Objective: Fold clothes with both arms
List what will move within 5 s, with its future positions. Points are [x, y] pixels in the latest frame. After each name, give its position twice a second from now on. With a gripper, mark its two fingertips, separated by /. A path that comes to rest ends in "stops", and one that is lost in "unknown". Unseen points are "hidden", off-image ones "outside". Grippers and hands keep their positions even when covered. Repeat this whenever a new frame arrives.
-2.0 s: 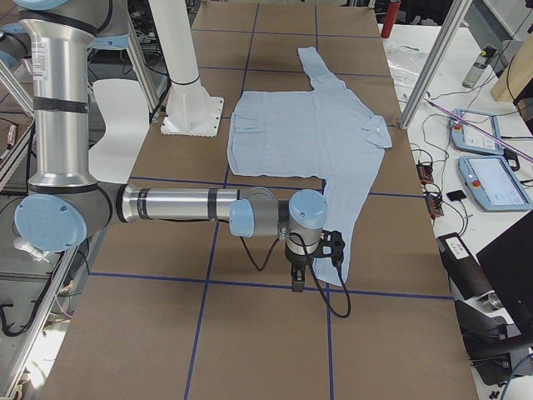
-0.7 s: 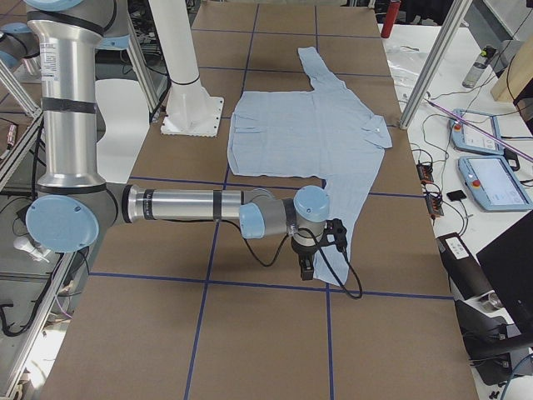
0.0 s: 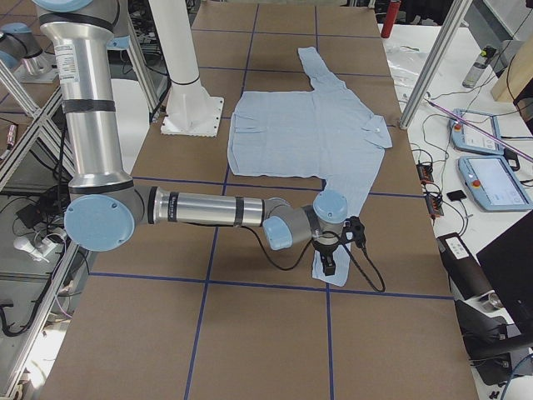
robot's right gripper: [320, 245]/[326, 271] [330, 252]/[337, 277] [334, 251]/[340, 276] [332, 252]/[335, 277] [327, 256]/[329, 280] [326, 259]/[328, 283] [325, 263]/[326, 283] [324, 264]/[325, 284] [323, 266]/[324, 285] [323, 269]/[323, 283] [325, 268]/[326, 279]

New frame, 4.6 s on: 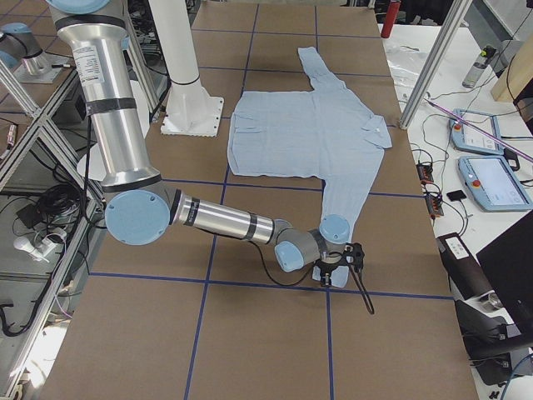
light blue shirt: [315, 143] [315, 143] [315, 143] [315, 143] [315, 142] [315, 140] [316, 136] [316, 132] stops
robot's right gripper: [323, 269]/[323, 283] [327, 267]/[327, 278] [328, 267]/[329, 278] [329, 270]/[329, 272] [336, 248]/[336, 248] [350, 192]/[350, 192] [365, 132]/[365, 132] [363, 86]/[363, 86] [345, 89]/[345, 89] [330, 91]/[333, 95] [325, 86]/[334, 96]

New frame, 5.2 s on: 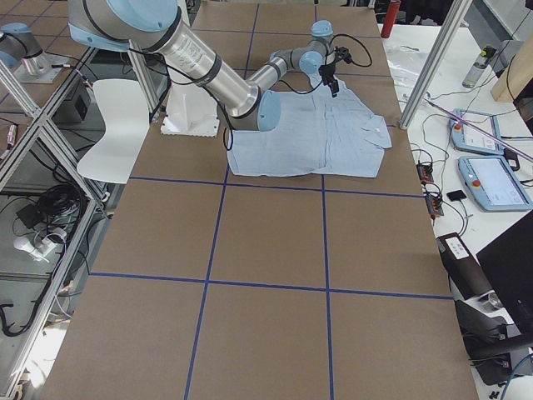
robot's left gripper: outside/[315, 4] [313, 20]/[315, 25] [305, 40]/[309, 46] [303, 43]/[307, 49] [303, 45]/[306, 51] [302, 47]/[305, 51] [302, 47]/[305, 51] [302, 48]/[304, 50] [302, 48]/[303, 50] [304, 48]/[304, 48] [311, 42]/[311, 42]
robot's right gripper: [326, 86]/[334, 97] [330, 94]/[336, 106] [331, 103]/[337, 117] [330, 104]/[336, 117] [330, 104]/[336, 118] [330, 105]/[336, 119] [330, 106]/[336, 120] [330, 107]/[336, 120] [330, 108]/[335, 121] [330, 110]/[336, 124] [332, 123]/[337, 139]

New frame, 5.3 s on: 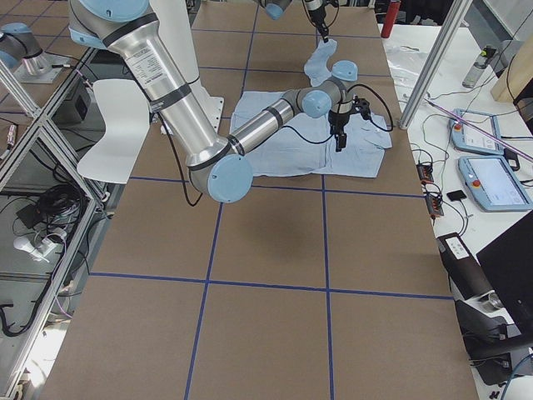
robot's left gripper: [325, 42]/[326, 42] [340, 45]/[340, 45] [354, 65]/[354, 65] [343, 85]/[343, 85] [330, 115]/[330, 115] [311, 130]/[315, 130] [308, 121]/[316, 121] [306, 105]/[312, 107] [294, 80]/[297, 84] [291, 75]/[294, 79] [290, 75]/[294, 79]
robot's right gripper: [332, 135]/[338, 151] [334, 154]/[342, 170] [333, 161]/[341, 178] [333, 162]/[340, 179] [333, 164]/[340, 181] [333, 161]/[340, 179] [330, 155]/[337, 173] [321, 151]/[325, 169] [293, 154]/[294, 172] [262, 156]/[262, 174] [250, 160]/[249, 177]

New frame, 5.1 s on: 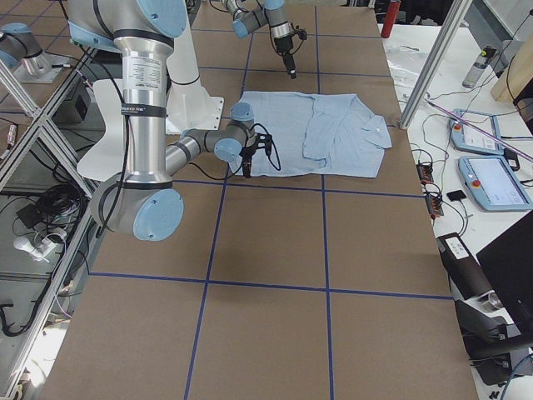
robot's right gripper: [250, 160]/[249, 177] [245, 163]/[243, 178] [242, 165]/[241, 178] [241, 169]/[240, 180] [240, 170]/[239, 180] [238, 171]/[237, 181] [237, 171]/[235, 180] [236, 174]/[235, 178] [236, 175]/[235, 179] [236, 174]/[236, 174] [239, 170]/[239, 170]

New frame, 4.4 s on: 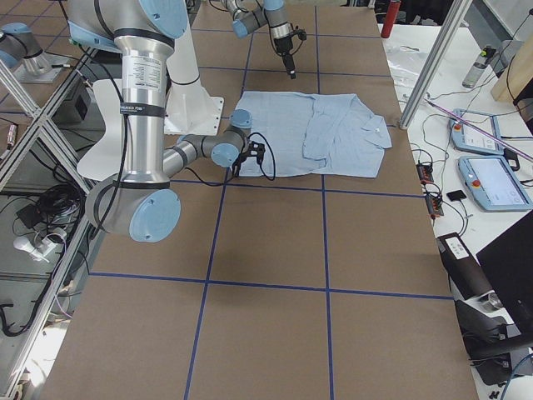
robot's left gripper: [290, 75]/[293, 79] [287, 74]/[290, 78] [265, 79]/[267, 85] [249, 86]/[251, 93] [246, 88]/[248, 95] [245, 90]/[246, 96] [245, 92]/[245, 97] [245, 94]/[245, 96] [246, 94]/[246, 94] [252, 90]/[252, 90] [257, 88]/[257, 88]
robot's right gripper: [236, 175]/[236, 176] [238, 171]/[238, 171] [241, 168]/[241, 168] [243, 166]/[243, 167] [244, 166]/[244, 166] [244, 167]/[244, 167] [244, 168]/[244, 168] [244, 168]/[244, 168] [246, 167]/[246, 167] [250, 165]/[250, 165] [253, 164]/[253, 164]

